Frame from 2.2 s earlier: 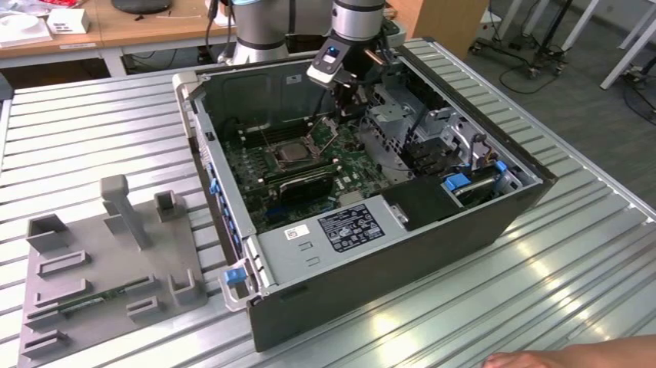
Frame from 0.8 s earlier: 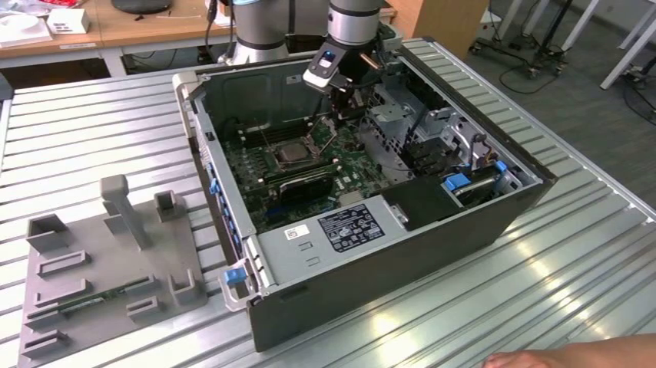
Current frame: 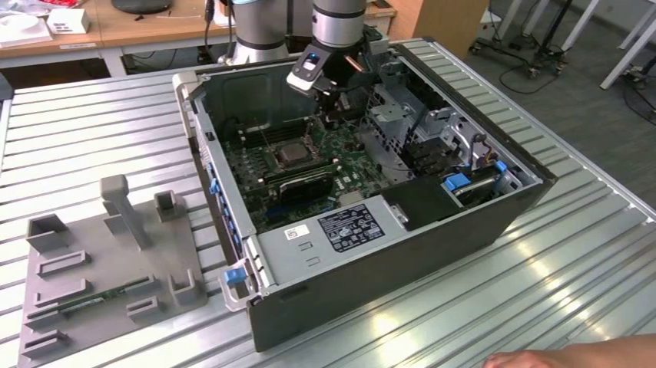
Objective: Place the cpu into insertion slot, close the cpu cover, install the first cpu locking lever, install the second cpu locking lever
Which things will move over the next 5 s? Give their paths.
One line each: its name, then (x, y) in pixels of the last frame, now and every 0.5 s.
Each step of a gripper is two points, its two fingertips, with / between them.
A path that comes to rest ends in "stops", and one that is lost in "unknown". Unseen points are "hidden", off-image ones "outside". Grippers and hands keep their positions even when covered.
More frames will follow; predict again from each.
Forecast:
metal CPU socket cover: (316, 132) (306, 135) (299, 142) (293, 148) stops
gripper: (329, 130)/(329, 130) (319, 133)/(319, 133) (313, 134)/(313, 134) (312, 135)/(312, 135) (311, 135)/(311, 135) (311, 135)/(311, 135) (308, 136)/(308, 136) (304, 139)/(303, 139) (301, 140)/(301, 139) (298, 141)/(298, 141) (294, 144)/(294, 144)

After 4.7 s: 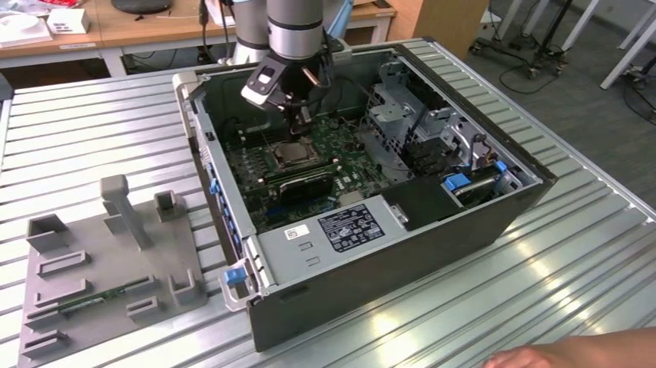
gripper: (296, 142)/(296, 142) (293, 145)/(293, 145) (290, 148)/(290, 148) (287, 151)/(287, 150) (285, 151)/(285, 151) stops

